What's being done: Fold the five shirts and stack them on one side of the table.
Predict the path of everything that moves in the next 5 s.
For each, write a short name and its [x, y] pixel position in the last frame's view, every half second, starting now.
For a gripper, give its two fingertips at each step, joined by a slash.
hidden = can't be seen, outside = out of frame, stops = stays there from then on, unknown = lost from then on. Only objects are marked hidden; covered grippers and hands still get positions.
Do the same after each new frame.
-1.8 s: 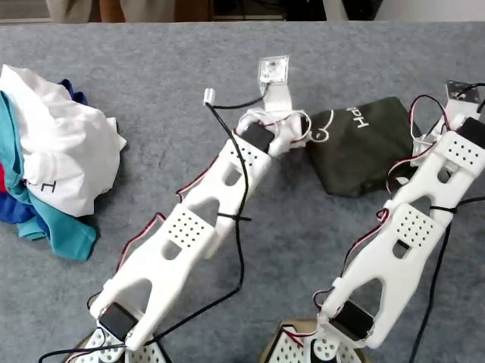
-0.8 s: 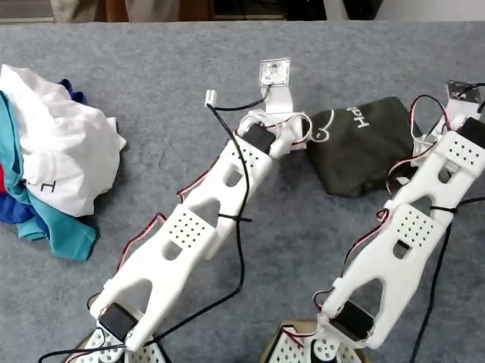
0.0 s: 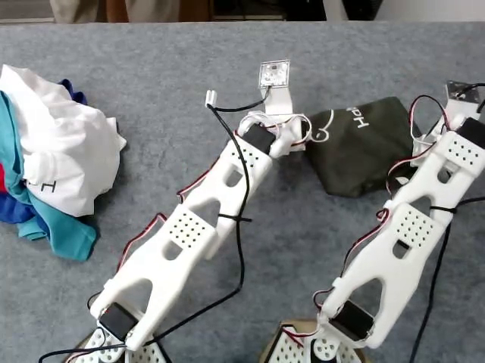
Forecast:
white shirt: [64, 142] [64, 142] [64, 142] [64, 142] [64, 142] [64, 142] [129, 171] [194, 200] [259, 229] stops
left gripper: [302, 142]/[294, 133] [288, 134]/[275, 124] [228, 105]/[211, 96] [142, 87]/[117, 86] [85, 145]/[57, 147] [82, 168]/[58, 175] [128, 172]/[108, 174] [175, 177]/[159, 173] [221, 181]/[209, 172] [61, 223]/[44, 223] [56, 237]/[41, 238]
right gripper: [418, 155]/[424, 159] [416, 150]/[424, 154] [403, 120]/[417, 124] [374, 89]/[392, 90] [332, 110]/[349, 101] [327, 119]/[345, 108] [338, 122]/[354, 110] [349, 125]/[363, 112] [359, 127]/[372, 114] [280, 148]/[292, 132] [231, 163]/[241, 146]

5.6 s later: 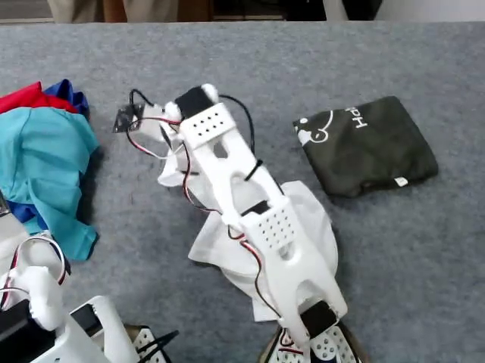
white shirt: [259, 229] [223, 232] [200, 237] [199, 242] [199, 242] [200, 241] [237, 217] [258, 221] stops
left gripper: [50, 253]/[36, 256] [50, 253]/[36, 256] [50, 253]/[36, 256] [44, 249]/[29, 253] [52, 243]/[37, 247] [66, 237]/[53, 241] [67, 236]/[55, 240] [64, 233]/[52, 237] [64, 233]/[52, 237] [57, 238]/[45, 243] [50, 244]/[38, 248]
right gripper: [171, 180]/[180, 162] [121, 78]/[131, 65] [82, 20]/[92, 11] [137, 110]/[145, 96] [177, 195]/[183, 181] [188, 201]/[192, 195] [285, 163]/[289, 160] [318, 165]/[324, 161] [282, 145]/[293, 132] [219, 159]/[230, 143] [157, 172]/[167, 154]

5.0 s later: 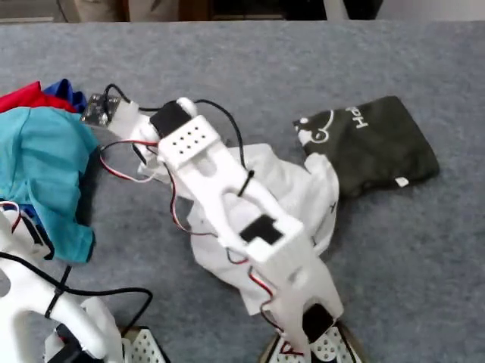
white shirt: [258, 219] [258, 219] [258, 219] [258, 219] [258, 219] [258, 219] [258, 219] [258, 216] [258, 211] [258, 205] [258, 196]
left gripper: [50, 244]/[38, 248] [50, 244]/[38, 248] [50, 244]/[38, 248] [50, 244]/[38, 248] [50, 244]/[38, 248] [50, 244]/[38, 248] [50, 244]/[38, 248] [50, 244]/[38, 248] [50, 244]/[38, 248] [69, 235]/[55, 238] [116, 214]/[97, 214]
right gripper: [157, 172]/[167, 154] [154, 174]/[164, 157] [160, 179]/[172, 161] [164, 172]/[179, 157] [161, 166]/[172, 149] [161, 164]/[169, 146] [169, 164]/[174, 151] [186, 149]/[189, 144] [211, 124]/[215, 119] [234, 98]/[238, 93] [253, 71]/[258, 67]

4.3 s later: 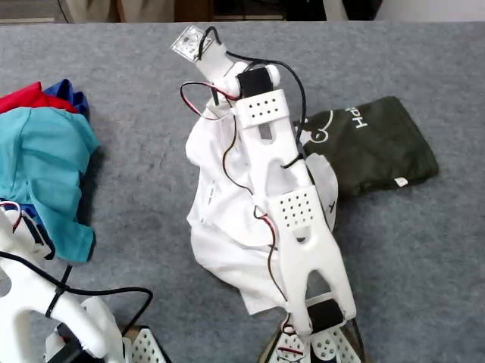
white shirt: [258, 208] [258, 199] [258, 191] [263, 203] stops
left gripper: [50, 244]/[38, 248] [97, 222]/[80, 224] [144, 201]/[123, 199] [226, 203]/[208, 189] [259, 186]/[240, 181] [240, 185]/[222, 181] [236, 189]/[218, 189] [250, 198]/[238, 196] [253, 197]/[243, 193] [226, 179]/[214, 177] [242, 193]/[223, 188]
right gripper: [226, 108]/[230, 104] [245, 82]/[250, 77] [264, 55]/[270, 51] [308, 96]/[314, 93] [332, 108]/[337, 108] [336, 110]/[342, 110] stops

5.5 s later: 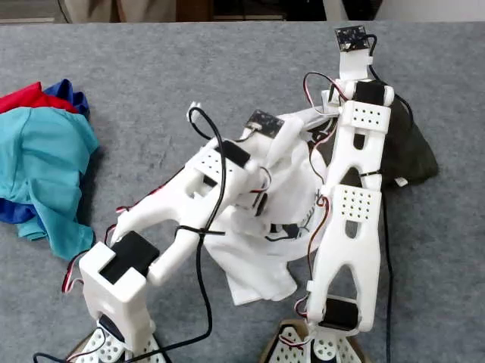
white shirt: [265, 204] [265, 204] [265, 204] [265, 204] [265, 204] [265, 204] [265, 204] [265, 204] [265, 204] [269, 195] [254, 168]
left gripper: [259, 212]/[239, 200] [247, 217]/[227, 203] [230, 210]/[211, 195] [238, 213]/[219, 197] [247, 218]/[228, 201] [246, 224]/[228, 207] [243, 226]/[226, 209] [240, 224]/[226, 210] [234, 218]/[226, 210] [229, 197]/[225, 194] [177, 162]/[169, 156]
right gripper: [336, 110]/[342, 110] [336, 110]/[342, 110] [336, 110]/[342, 110] [336, 110]/[342, 110] [336, 110]/[342, 110] [336, 110]/[342, 110] [336, 110]/[342, 110] [336, 110]/[342, 110] [336, 110]/[342, 110] [339, 83]/[345, 82] [359, 25]/[368, 24]

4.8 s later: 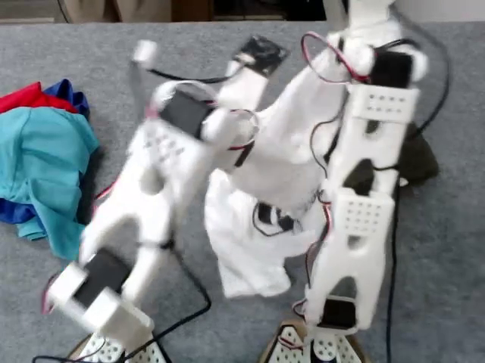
white shirt: [274, 181] [224, 147] [240, 153] [254, 148] [287, 172] [295, 196] [284, 174] [277, 201] [274, 207] [259, 211] [230, 170]
left gripper: [229, 172]/[223, 169] [99, 145]/[88, 136] [100, 144]/[89, 139] [69, 136]/[57, 129] [47, 163]/[35, 154] [58, 228]/[46, 218] [50, 238]/[36, 227] [17, 231]/[6, 216] [0, 256]/[0, 241] [7, 250]/[5, 236] [40, 155]/[32, 146]
right gripper: [343, 42]/[350, 40] [383, 0]/[394, 0] [373, 18]/[383, 15] [401, 13]/[409, 10] [483, 28]/[483, 28] [482, 27]/[483, 27] [465, 3]/[480, 2] [462, 17]/[477, 15] [469, 48]/[479, 46] [421, 36]/[436, 34] [337, 17]/[348, 14]

